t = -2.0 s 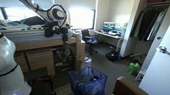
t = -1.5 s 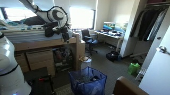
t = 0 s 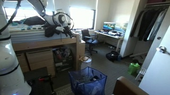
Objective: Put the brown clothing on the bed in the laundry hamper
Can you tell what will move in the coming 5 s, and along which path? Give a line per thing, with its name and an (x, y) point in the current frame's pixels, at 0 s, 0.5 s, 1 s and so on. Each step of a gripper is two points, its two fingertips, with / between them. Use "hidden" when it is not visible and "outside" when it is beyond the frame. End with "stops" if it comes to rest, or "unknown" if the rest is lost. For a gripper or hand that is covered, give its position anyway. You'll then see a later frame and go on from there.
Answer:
gripper: (71, 38)/(67, 37) (71, 35)/(67, 34) (71, 35)/(66, 34) (67, 34)/(62, 32) (62, 31)/(57, 29) (61, 28)/(55, 26) (59, 29)/(54, 27) (59, 32)/(55, 30) (58, 31)/(56, 30) (60, 27)/(60, 27) (61, 26)/(61, 26)

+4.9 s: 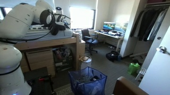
dark brown clothing: (54, 28) (55, 29) (55, 29) (58, 27) (62, 24) (63, 24) (63, 25) (67, 24) (68, 24) (66, 25) (65, 26)
gripper: (61, 26)/(61, 26) (61, 27)/(61, 27) (61, 27)/(61, 27) (65, 23)/(65, 23) (69, 18)/(69, 18) (67, 18)/(67, 18) (68, 19)/(68, 19) (72, 15)/(72, 15) (71, 10)/(71, 10) (67, 7)/(67, 7) (67, 6)/(67, 6)

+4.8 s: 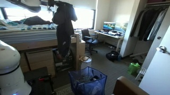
dark brown clothing: (65, 26) (67, 25) (69, 26) (69, 27) (66, 27) (73, 32) (79, 42) (79, 49) (79, 56) (79, 62) (78, 64)
gripper: (67, 6)/(67, 6) (69, 7)/(69, 7) (73, 0)/(73, 0) outside outside outside (80, 12)/(80, 12) (82, 26)/(82, 26) (82, 36)/(82, 36) (81, 43)/(81, 43) (80, 47)/(80, 47)

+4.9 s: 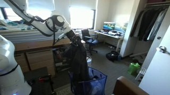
dark brown clothing: (78, 64) (77, 65) (77, 66) (79, 70) (80, 72) (82, 74) (82, 75) (83, 75) (84, 76) (84, 76) (84, 78)
gripper: (80, 46)/(80, 46) (79, 49)/(79, 49) (79, 50)/(79, 50) (81, 59)/(81, 59) (83, 62)/(83, 62) (84, 64)/(84, 64) (84, 64)/(84, 64) (88, 69)/(88, 69) (89, 69)/(89, 69) (86, 69)/(86, 69) (85, 73)/(85, 73)

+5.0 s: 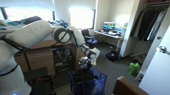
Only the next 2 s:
gripper: (85, 73)/(85, 73) (85, 75)/(85, 75) (85, 73)/(87, 72) (85, 66)/(88, 65) (82, 65)/(86, 64)

